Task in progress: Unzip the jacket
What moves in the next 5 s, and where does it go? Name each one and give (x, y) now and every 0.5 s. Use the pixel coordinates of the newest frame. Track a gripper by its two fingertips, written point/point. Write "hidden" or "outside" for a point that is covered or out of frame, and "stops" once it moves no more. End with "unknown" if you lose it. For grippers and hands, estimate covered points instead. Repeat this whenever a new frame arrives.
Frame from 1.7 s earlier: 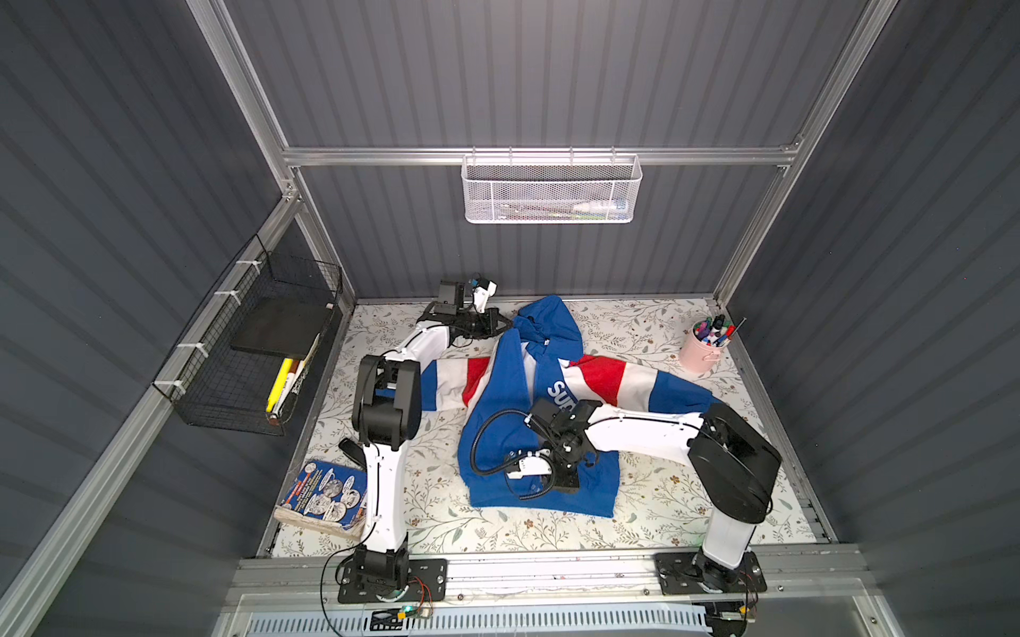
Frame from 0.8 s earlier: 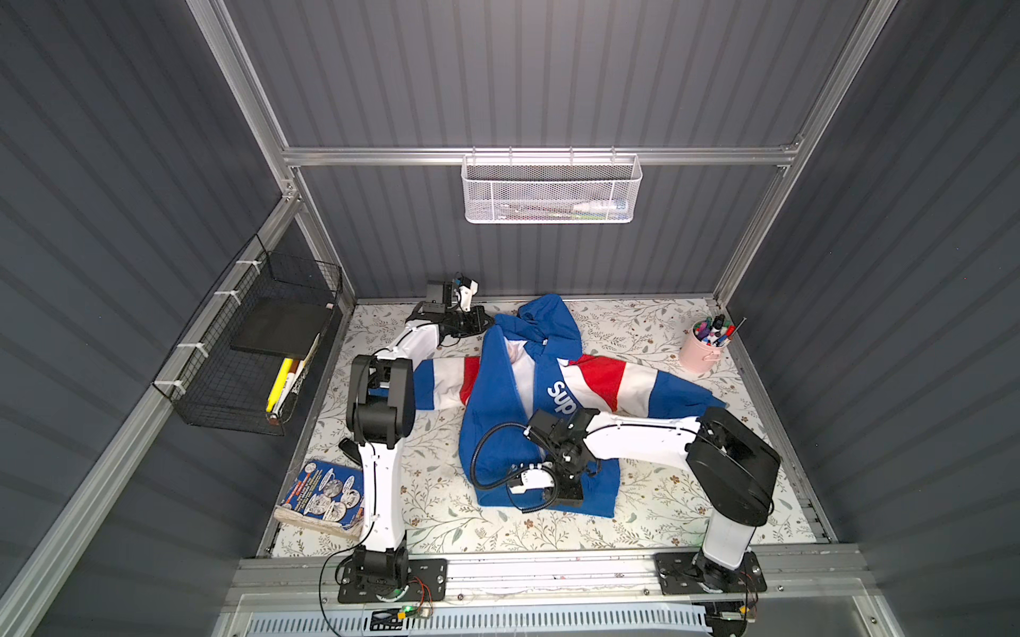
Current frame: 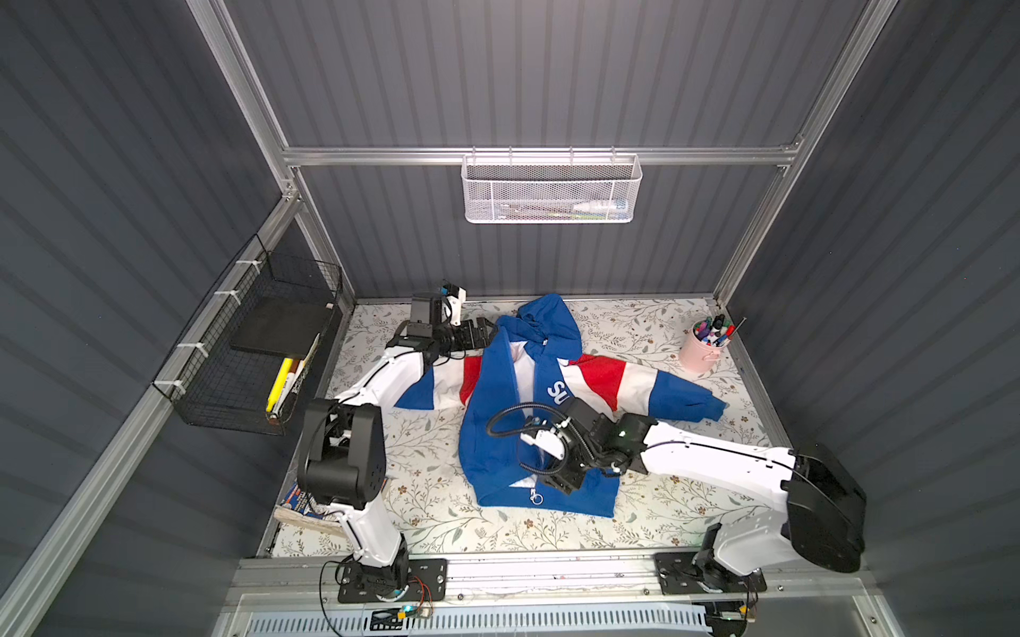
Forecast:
left gripper: (496, 338)/(494, 323) (513, 416)/(515, 401) (524, 481)/(530, 466) (510, 487)/(517, 476) (502, 490)/(509, 481) (500, 491)/(505, 484) (496, 495)/(500, 490) (496, 500)/(500, 495) (497, 506)/(502, 500) (499, 511)/(504, 505) (497, 426)/(501, 416)
right gripper: (535, 473)/(550, 484) (574, 480)/(588, 495) (603, 487)/(616, 504) (596, 489)/(610, 504) (594, 490)/(607, 501) (603, 490)/(613, 498) (614, 489)/(620, 495) (617, 489)/(623, 495) (625, 487)/(631, 494) (633, 484)/(639, 492) (595, 467)/(604, 476)

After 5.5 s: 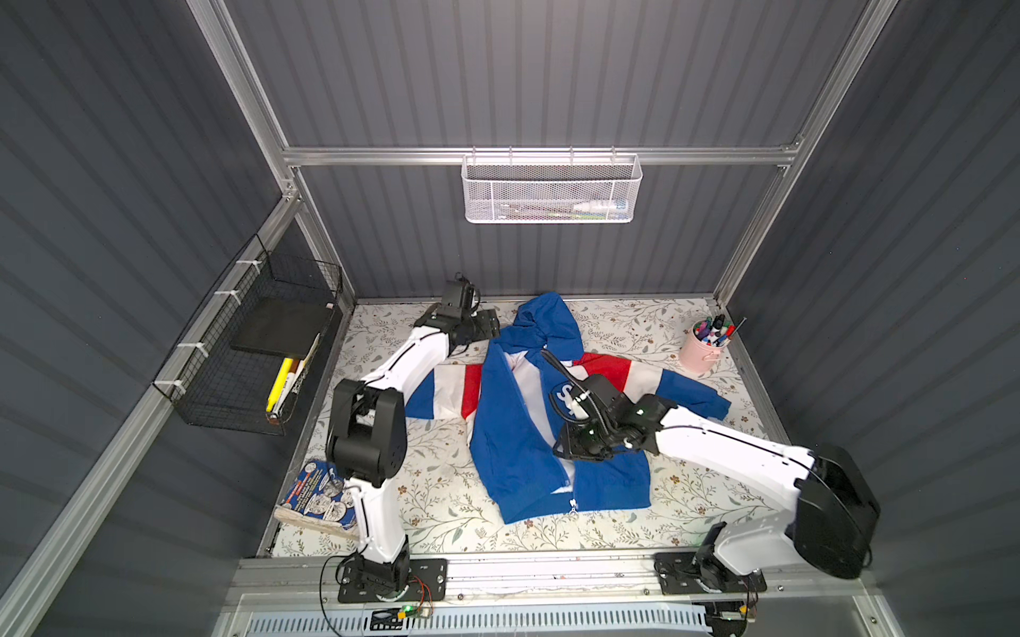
left gripper: (496, 336)/(499, 322) (456, 357)/(464, 344) (445, 370)/(455, 358) (445, 374)/(454, 363) (449, 367)/(458, 356) (457, 370)/(465, 359) (461, 381)/(469, 369) (459, 377)/(467, 364) (462, 362)/(470, 349) (457, 379)/(463, 369) (452, 382)/(458, 376)
right gripper: (555, 449)/(567, 459) (552, 453)/(565, 461) (554, 458)/(566, 466) (552, 464)/(560, 469) (553, 464)/(560, 469) (556, 465)/(562, 470) (564, 481)/(570, 485) (569, 498)/(578, 504) (623, 429)/(632, 444) (635, 383)/(646, 396) (634, 378)/(642, 386)

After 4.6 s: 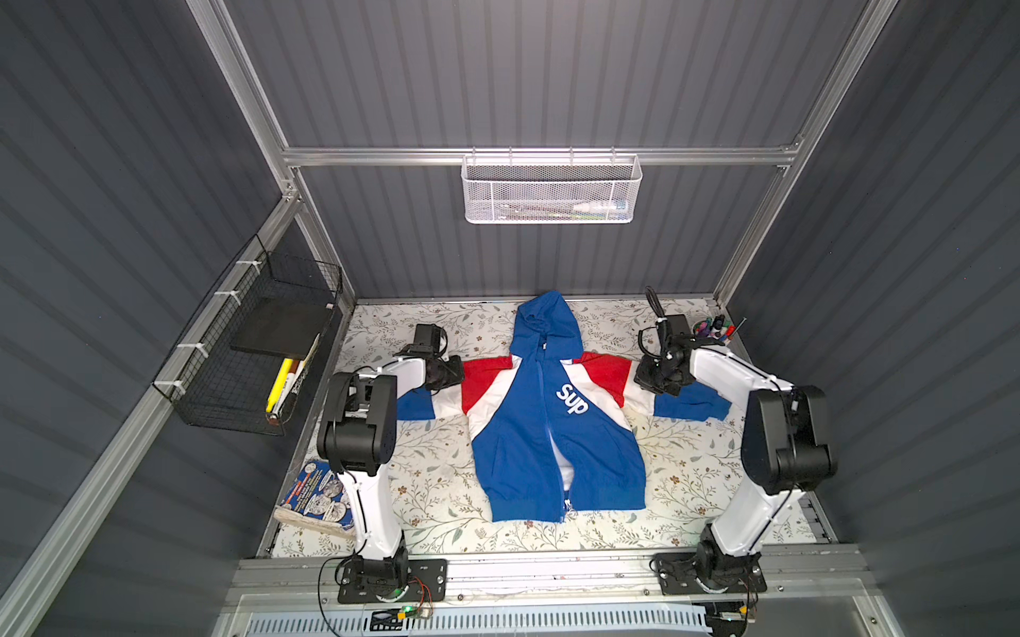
left gripper: (456, 382)/(462, 373) (451, 382)/(457, 376) (443, 380)/(449, 372) (443, 376)/(448, 363) (473, 426)/(478, 410) (492, 494)/(501, 479) (485, 510)/(498, 498) (484, 512)/(495, 504) (488, 512)/(495, 506) (497, 492)/(503, 487) (496, 495)/(508, 487)
right gripper: (636, 377)/(647, 390) (636, 378)/(644, 386) (653, 383)/(661, 392) (669, 390)/(680, 401) (652, 429)/(664, 443) (630, 483)/(643, 497) (622, 496)/(636, 509) (616, 497)/(631, 508) (614, 504)/(624, 512) (628, 496)/(635, 502) (638, 494)/(649, 503)

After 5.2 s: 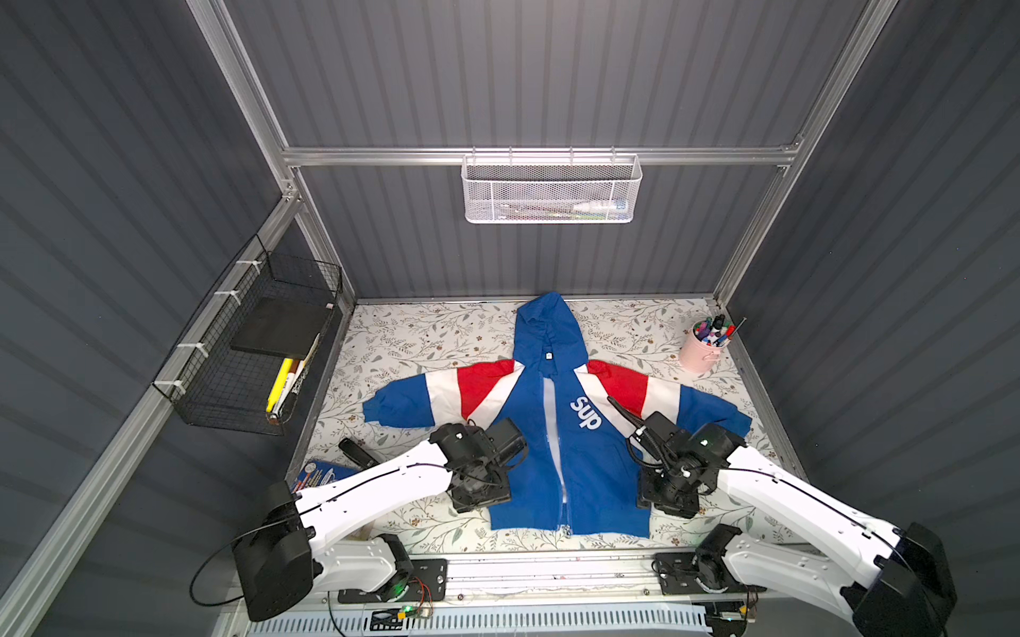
left gripper: (492, 505)/(508, 495) (498, 402)/(513, 389) (486, 374)/(499, 365) (483, 369)/(491, 363) (480, 361)/(489, 355) (496, 370)/(501, 354) (489, 396)/(489, 370) (456, 380)/(449, 345) (432, 389)/(429, 362) (407, 406)/(418, 390) (397, 408)/(408, 395)
right gripper: (639, 498)/(652, 510) (612, 407)/(626, 422) (588, 366)/(602, 377) (598, 363)/(607, 371) (602, 360)/(614, 368) (622, 365)/(633, 383) (653, 391)/(659, 412) (677, 389)/(678, 413) (686, 396)/(689, 418) (690, 412)/(702, 429) (700, 416)/(711, 430)

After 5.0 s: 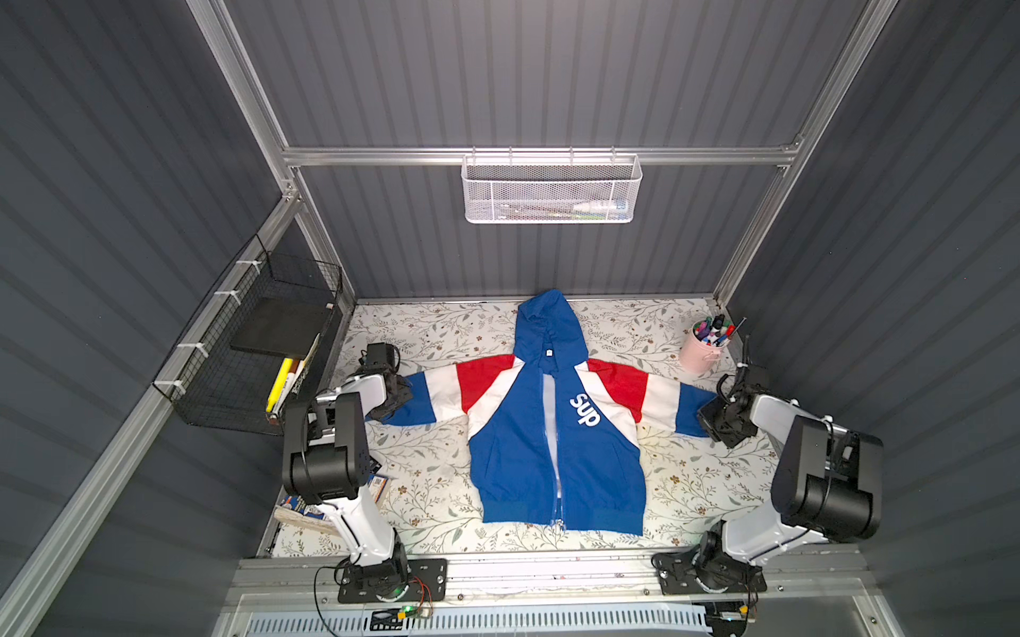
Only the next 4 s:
left gripper: (397, 408)/(408, 395) (394, 401)/(403, 392) (394, 400)/(403, 390) (397, 399)/(407, 387) (413, 389)/(421, 368) (435, 384)/(435, 352) (432, 403)/(432, 369) (433, 400)/(435, 368) (427, 397)/(426, 363)
right gripper: (700, 416)/(711, 430) (720, 408)/(730, 422) (719, 403)/(728, 418) (727, 397)/(738, 412) (713, 380)/(720, 401) (678, 368)/(677, 393) (669, 382)/(667, 408) (653, 377)/(652, 406) (655, 373)/(653, 401)

